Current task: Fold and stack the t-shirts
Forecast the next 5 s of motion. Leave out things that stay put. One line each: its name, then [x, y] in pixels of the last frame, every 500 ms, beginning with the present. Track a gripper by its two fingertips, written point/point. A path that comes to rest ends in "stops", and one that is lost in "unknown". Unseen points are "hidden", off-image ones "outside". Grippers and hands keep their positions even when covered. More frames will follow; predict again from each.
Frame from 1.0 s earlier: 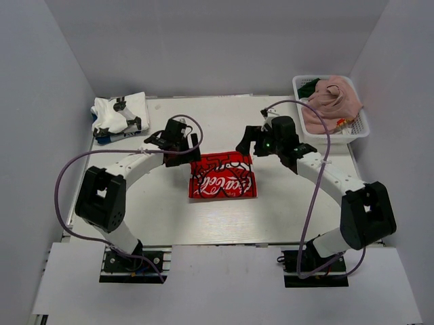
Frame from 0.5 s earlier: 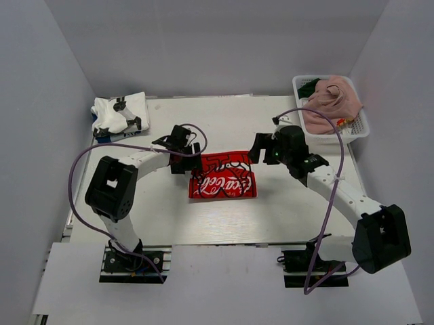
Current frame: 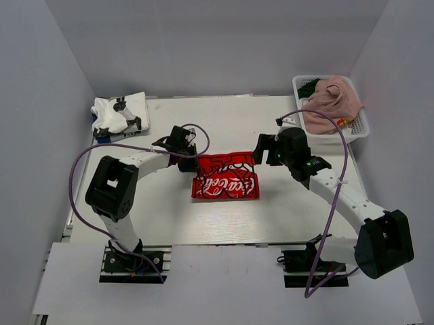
red Coca-Cola t-shirt: [226, 176] [227, 177] [226, 178] [226, 178] [227, 179] [233, 177] [227, 158] [187, 131] [154, 115] [135, 104] [124, 105]
robot's left gripper: [200, 171]/[200, 171] [204, 172]/[204, 172] [195, 172]/[201, 171] [185, 171]/[202, 169] [197, 174]/[208, 174] [211, 177]/[211, 177] [208, 146]/[208, 146] [174, 123]/[175, 123] [136, 95]/[136, 95] [113, 94]/[113, 94] [99, 101]/[99, 101]
robot's right gripper: [253, 154]/[272, 153] [253, 154]/[272, 154] [253, 154]/[273, 154] [253, 154]/[272, 154] [254, 156]/[273, 155] [259, 154]/[280, 154] [265, 154]/[286, 154] [266, 155]/[287, 156] [262, 150]/[283, 150] [257, 149]/[278, 149] [254, 151]/[274, 150]

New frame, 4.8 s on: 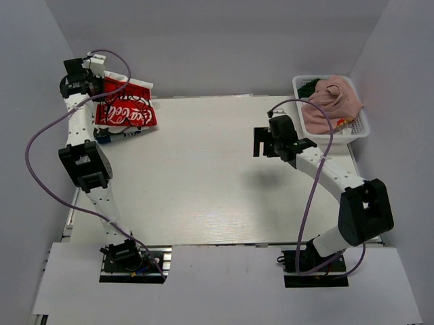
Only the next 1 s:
robot's left gripper: [101, 95]/[101, 95] [96, 105]/[97, 105] [82, 98]/[103, 98]

